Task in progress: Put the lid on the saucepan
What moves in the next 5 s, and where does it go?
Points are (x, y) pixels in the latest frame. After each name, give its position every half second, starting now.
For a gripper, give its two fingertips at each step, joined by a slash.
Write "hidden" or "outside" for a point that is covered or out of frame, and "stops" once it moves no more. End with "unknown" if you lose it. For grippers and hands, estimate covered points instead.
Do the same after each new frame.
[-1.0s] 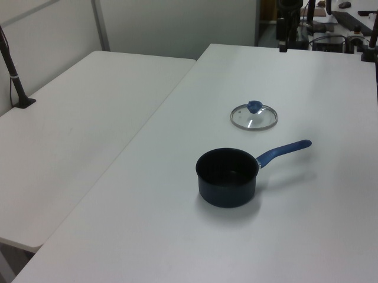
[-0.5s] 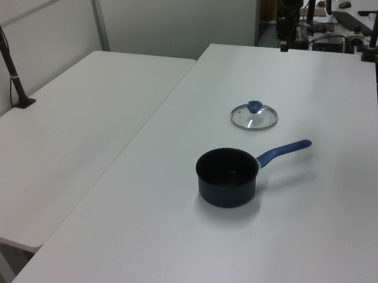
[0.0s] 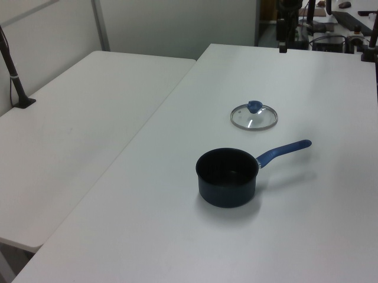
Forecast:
glass lid with blue knob: (254, 116) (254, 116) (254, 116) (254, 116) (254, 116) (254, 116) (256, 110) (260, 92) (252, 90) (239, 117) (234, 138)
gripper: (291, 42)/(283, 53) (274, 59)/(266, 70) (268, 82)/(260, 93) (259, 96)/(250, 108) (256, 100)/(247, 112) (255, 104)/(248, 113) (257, 103)/(251, 112) (262, 76)/(255, 84) (253, 76)/(247, 85) (240, 102)/(233, 113) (237, 123)/(230, 136)

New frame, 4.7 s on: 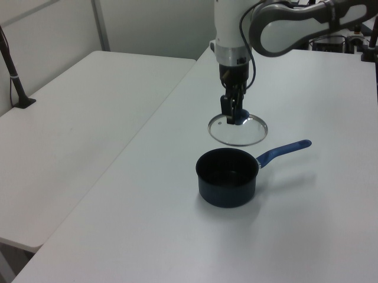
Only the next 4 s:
glass lid with blue knob: (237, 129) (231, 147) (228, 161) (229, 167) stops
gripper: (238, 113)/(231, 125) (232, 130)/(224, 143) (228, 143)/(221, 156) (228, 150)/(221, 164) (226, 150)/(219, 163) (226, 149)/(218, 163) (231, 128)/(220, 146) (262, 71)/(253, 84) (276, 47)/(268, 58)

